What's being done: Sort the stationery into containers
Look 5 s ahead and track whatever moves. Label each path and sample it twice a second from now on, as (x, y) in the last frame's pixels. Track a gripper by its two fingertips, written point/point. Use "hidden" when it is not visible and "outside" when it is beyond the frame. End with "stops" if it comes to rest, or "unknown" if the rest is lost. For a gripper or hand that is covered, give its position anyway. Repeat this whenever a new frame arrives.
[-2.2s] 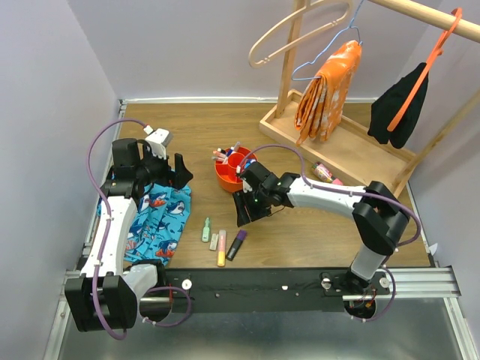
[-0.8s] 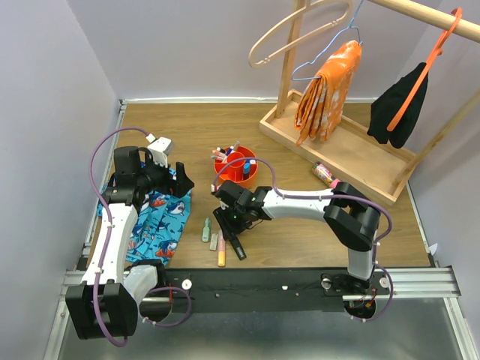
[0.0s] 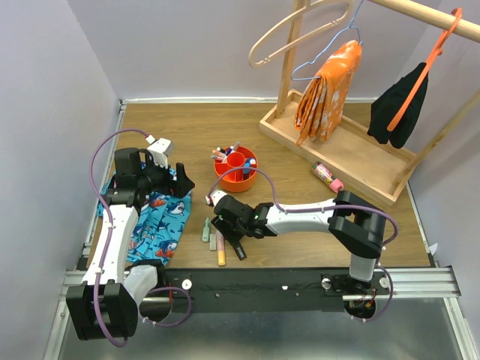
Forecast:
black highlighter with purple cap: (235, 245) (236, 245) (239, 243) (250, 229) (268, 219) (272, 218) (273, 219) (288, 215) (305, 209) stops
robot's right gripper: (227, 237)/(235, 229) (228, 237)/(235, 229) (232, 236)/(236, 232) (236, 219)/(236, 219) (244, 217)/(252, 210) (266, 212)/(275, 207) (269, 209)/(272, 207) (264, 193)/(264, 193) (261, 179)/(275, 174) (302, 200)/(316, 205) (301, 207)/(314, 212)

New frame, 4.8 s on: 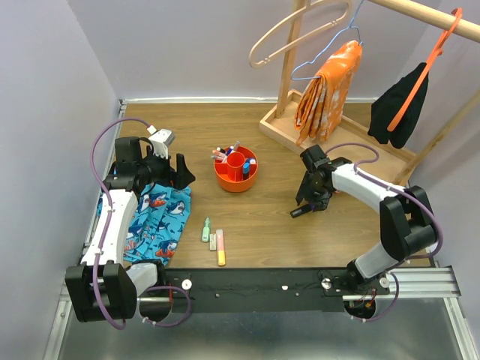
black highlighter with purple cap: (305, 209) (306, 208) (301, 206) (264, 186) (250, 157) (250, 161) (252, 163) (251, 161) (248, 160) (283, 187) (290, 192)
robot's right gripper: (300, 204)/(314, 209) (302, 207)/(311, 211) (300, 208)/(305, 209) (262, 188)/(266, 187) (244, 159)/(248, 156) (246, 164)/(249, 161) (250, 167)/(254, 164) (248, 166)/(252, 162) (246, 167)/(253, 161) (247, 168)/(253, 164) (279, 173)/(281, 158)

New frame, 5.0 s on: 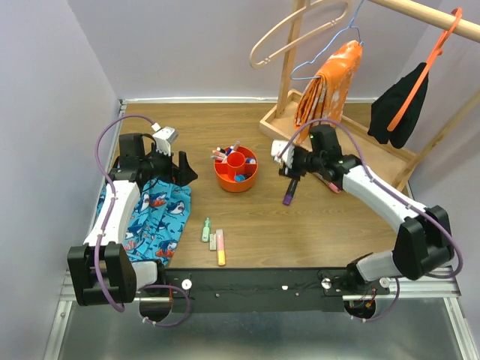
black highlighter with purple cap: (290, 192) (290, 192) (290, 192) (289, 195) (269, 177) (250, 162) (244, 162) (244, 171) (246, 173) hidden (246, 174)
robot's left gripper: (179, 168)/(196, 175) (175, 164)/(193, 172) (172, 164)/(190, 172) (172, 164)/(190, 171) (173, 163)/(191, 169) (173, 162)/(190, 168) (172, 164)/(189, 170) (172, 165)/(190, 171) (171, 161)/(189, 168) (167, 162)/(186, 170) (166, 163)/(186, 171)
robot's right gripper: (279, 173)/(281, 158) (296, 201)/(287, 190) (292, 203)/(282, 194) (287, 199)/(285, 197) (262, 177)/(261, 173) (241, 163)/(241, 159) (238, 164)/(237, 160) (239, 175)/(238, 168) (249, 185)/(245, 172) (243, 234)/(232, 228) (225, 246)/(213, 242)

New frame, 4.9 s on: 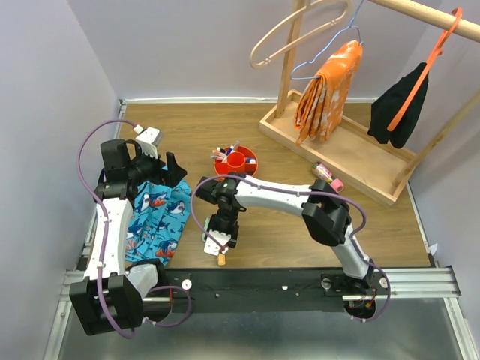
orange and pink highlighter: (221, 247) (221, 247) hidden hidden (225, 215) (241, 177) (243, 161) (243, 168) (246, 173) stops
robot's left gripper: (166, 163)/(186, 171) (165, 164)/(185, 171) (162, 167)/(183, 175) (157, 170)/(178, 175) (158, 170)/(179, 176) (166, 171)/(184, 176) (166, 170)/(183, 176) (166, 174)/(182, 181) (167, 174)/(183, 181) (169, 174)/(186, 181) (191, 192)/(206, 204)
robot's right gripper: (225, 244)/(213, 241) (223, 253)/(212, 251) (227, 257)/(217, 256) (226, 258)/(219, 258) (225, 242)/(224, 241) (234, 171)/(234, 170) (237, 157)/(237, 157) (238, 170)/(238, 169) (240, 177)/(237, 172) (247, 182)/(241, 171) (261, 178)/(257, 164)

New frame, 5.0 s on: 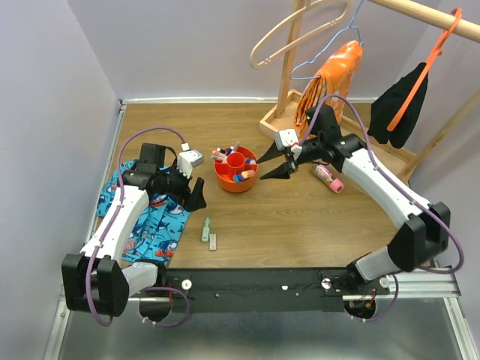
light green correction pen: (205, 230) (205, 230) (205, 230) (205, 231) (205, 231) (205, 232) (205, 232) (204, 234) (211, 215) (223, 182) (226, 163)
robot's left gripper: (191, 191)/(206, 204) (202, 207)/(215, 215) (200, 214)/(210, 216) (204, 218)/(213, 220) (207, 216)/(212, 217) (195, 210)/(218, 214) (204, 219)/(213, 219) (199, 231)/(209, 231) (204, 229)/(208, 229) (223, 181)/(226, 183) (227, 149)/(231, 151)
robot's right gripper: (260, 177)/(256, 164) (270, 185)/(270, 172) (271, 183)/(272, 170) (269, 181)/(270, 169) (269, 182)/(270, 170) (268, 182)/(269, 170) (270, 180)/(271, 168) (270, 181)/(271, 169) (270, 184)/(271, 172) (268, 177)/(270, 165) (267, 172)/(270, 160)

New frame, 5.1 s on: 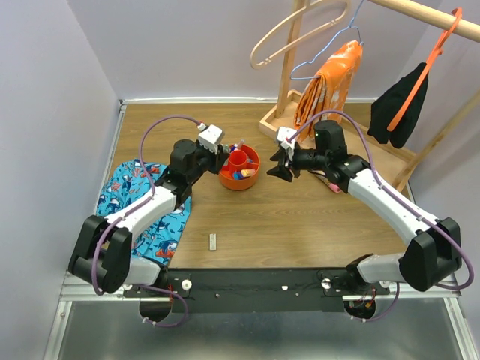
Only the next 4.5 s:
light green correction pen: (226, 160) (224, 162) (225, 173) stops
robot's left gripper: (224, 151)/(228, 153) (222, 159)/(226, 161) (209, 146)/(227, 154) (195, 216)/(210, 217) (202, 235)/(216, 235) (208, 243)/(216, 243) (218, 241)/(221, 241) (235, 177)/(237, 179) (225, 156)/(228, 157) (224, 162)/(227, 163)
robot's right gripper: (267, 172)/(270, 160) (266, 174)/(268, 162) (266, 173)/(269, 162) (269, 163)/(275, 154) (269, 161)/(276, 153) (271, 157)/(278, 148) (276, 164)/(283, 154) (279, 163)/(287, 153) stops

